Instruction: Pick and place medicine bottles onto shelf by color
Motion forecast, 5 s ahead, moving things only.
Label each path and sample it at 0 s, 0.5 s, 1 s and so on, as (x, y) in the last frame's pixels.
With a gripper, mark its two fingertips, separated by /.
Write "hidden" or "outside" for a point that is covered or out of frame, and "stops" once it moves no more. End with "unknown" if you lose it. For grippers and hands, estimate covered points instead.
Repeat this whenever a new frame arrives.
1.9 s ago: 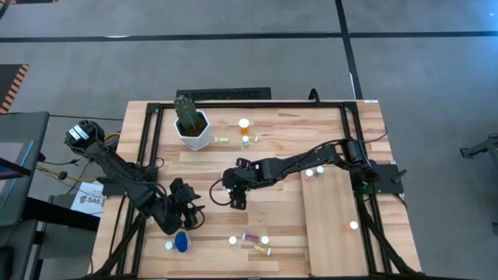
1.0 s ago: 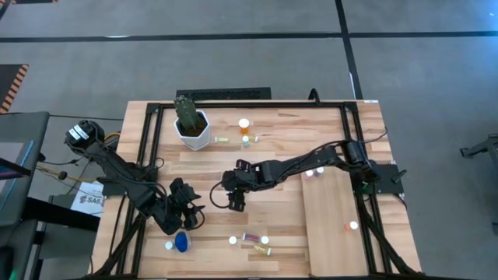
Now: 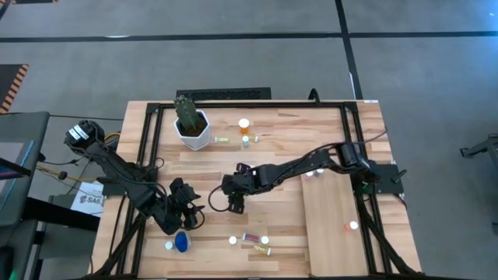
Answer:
robot's left gripper: (201, 198)/(205, 206) (201, 197)/(205, 206) (202, 196)/(205, 205) (204, 194)/(208, 203) (215, 188)/(219, 196) (229, 170)/(233, 179) (235, 150)/(240, 159) (236, 151)/(241, 159) (235, 161)/(238, 169) (231, 169)/(235, 176) (230, 168)/(234, 175)
robot's right gripper: (229, 197)/(232, 184) (229, 198)/(232, 185) (230, 194)/(231, 189) (249, 192)/(250, 186) (297, 203)/(301, 197) (323, 233)/(327, 228) (336, 240)/(337, 233) (340, 244)/(339, 236) (346, 248)/(343, 240) (345, 250)/(343, 242) (345, 236)/(349, 231)

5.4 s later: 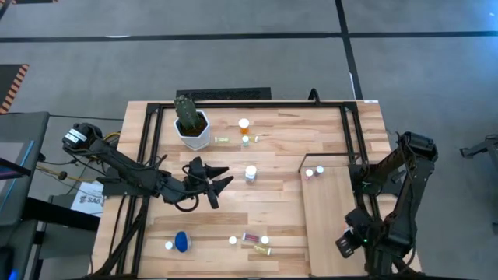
white-capped medicine bottle: hidden hidden hidden hidden (326, 239) (333, 247) hidden hidden hidden hidden hidden
robot's right gripper: (344, 234)/(349, 230) (344, 235)/(349, 231) (336, 220)/(340, 214) (322, 218)/(324, 210) (326, 241)/(322, 234) (335, 252)/(329, 247) (339, 262)/(331, 258) (334, 263)/(326, 260) (325, 262)/(317, 260) (322, 261)/(312, 256) (330, 257)/(318, 251)

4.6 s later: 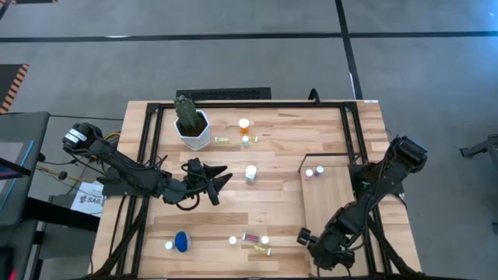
robot's right gripper: (322, 261)/(312, 256) (332, 254)/(320, 247) (321, 240)/(310, 231) (282, 236)/(274, 225) (272, 234)/(265, 224) (270, 242)/(261, 231) (269, 250)/(261, 239) (265, 247)/(257, 236) (265, 247)/(258, 237) (268, 242)/(263, 237) (290, 230)/(285, 224)

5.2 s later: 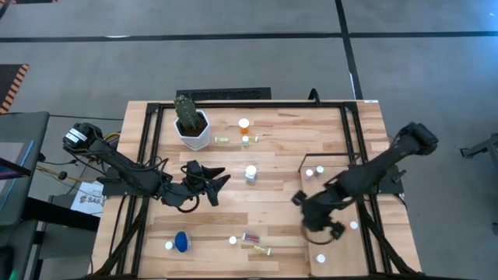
white-capped medicine bottle: hidden (335, 239) (342, 253) (335, 261) stops
robot's left gripper: (225, 169)/(230, 175) (223, 165)/(229, 170) (223, 161)/(227, 166) (223, 161)/(227, 166) (223, 162)/(228, 166) (223, 162)/(228, 166) (223, 163)/(228, 167) (224, 163)/(228, 168) (226, 168)/(231, 174) (228, 174)/(232, 180) (226, 182)/(230, 189)
robot's right gripper: (310, 230)/(304, 224) (338, 246)/(331, 241) (341, 260)/(334, 256) (337, 269)/(329, 265) (339, 271)/(330, 267) (343, 270)/(330, 263) (346, 246)/(333, 237) (305, 213)/(299, 199) (262, 224)/(258, 210) (242, 236)/(237, 222) (232, 245)/(228, 231)

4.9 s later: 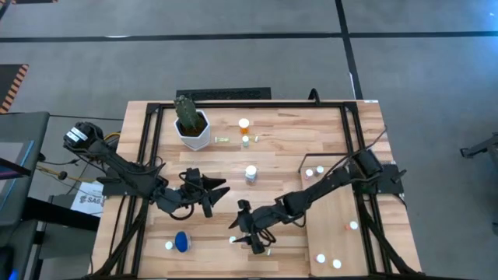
white-capped medicine bottle: (233, 240) (233, 240) (233, 240) (233, 239) (240, 235) (273, 229) (311, 232) (341, 242) (353, 247) (352, 253) (349, 261)
robot's left gripper: (227, 181)/(230, 188) (225, 183)/(229, 190) (225, 182)/(229, 189) (224, 181)/(228, 188) (224, 181)/(228, 188) (224, 180)/(228, 187) (221, 174)/(226, 181) (220, 169)/(225, 175) (219, 167)/(224, 172) stops
robot's right gripper: (233, 243)/(229, 228) (228, 246)/(225, 232) (233, 245)/(230, 231) (233, 243)/(230, 233) (240, 242)/(237, 234) (271, 233)/(267, 226) (322, 233)/(316, 226) (347, 248)/(339, 241) (360, 255)/(352, 249) (351, 257)/(343, 252) (353, 268)/(345, 264)

